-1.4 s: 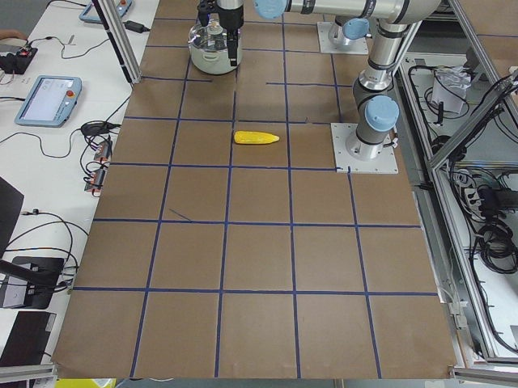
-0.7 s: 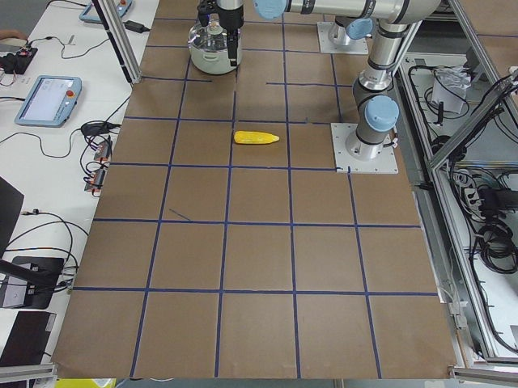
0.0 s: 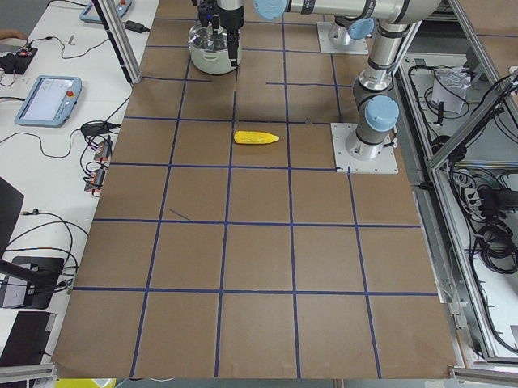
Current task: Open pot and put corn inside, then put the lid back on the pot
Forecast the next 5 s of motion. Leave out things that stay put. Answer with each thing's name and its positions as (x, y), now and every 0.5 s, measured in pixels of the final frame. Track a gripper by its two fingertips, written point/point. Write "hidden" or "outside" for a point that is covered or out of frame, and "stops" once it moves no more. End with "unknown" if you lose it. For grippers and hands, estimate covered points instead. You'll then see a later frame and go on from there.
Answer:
yellow corn cob: (256, 137) (256, 137) (256, 137) (256, 137) (256, 137) (256, 137) (256, 137) (256, 137) (248, 116) (234, 80) (221, 46)
glass pot lid: (215, 35) (215, 34) (215, 32) (218, 28) (232, 14) (245, 1) (250, 0) (255, 0) hidden hidden hidden
robot's left gripper: (235, 66)/(235, 51) (235, 67)/(235, 51) (235, 67)/(235, 51) (235, 67)/(235, 51) (236, 81)/(238, 65) (236, 111)/(237, 95) (245, 134)/(245, 118) (248, 143)/(249, 129) (247, 133)/(247, 127) (229, 90)/(229, 86) (215, 49)/(215, 45)
robot's right gripper: (216, 36)/(214, 25) (217, 36)/(215, 28) (217, 33)/(216, 26) (218, 21)/(216, 15) outside outside outside stops

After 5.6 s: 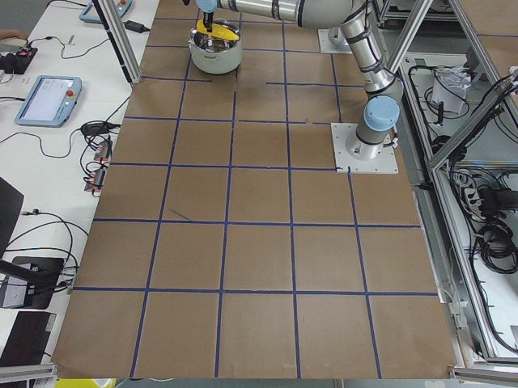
yellow corn cob: (217, 32) (214, 38) (211, 44) (212, 44) stops
glass pot lid: hidden hidden hidden hidden hidden (210, 24) (212, 33) stops
robot's left gripper: (210, 32)/(210, 29) (207, 35)/(208, 32) (202, 37)/(204, 27) (198, 41)/(201, 26) (201, 54)/(205, 39) (222, 66)/(223, 50) (229, 67)/(230, 51) stops
robot's right gripper: outside outside outside outside (231, 3)/outside (212, 22)/(210, 16) (212, 31)/(210, 25) (215, 29)/(213, 23) stops

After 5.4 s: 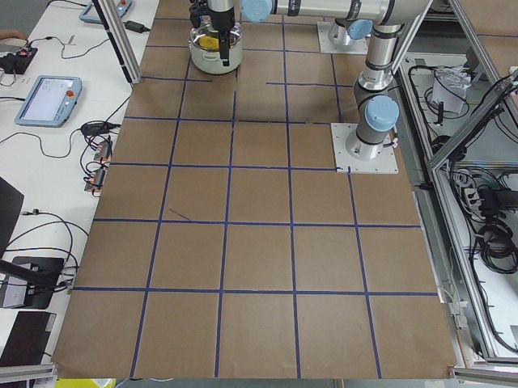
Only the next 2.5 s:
robot's right gripper: (218, 31)/(216, 25) (214, 31)/(213, 25) (214, 30)/(211, 19) (224, 12)/outside outside (246, 2)/outside

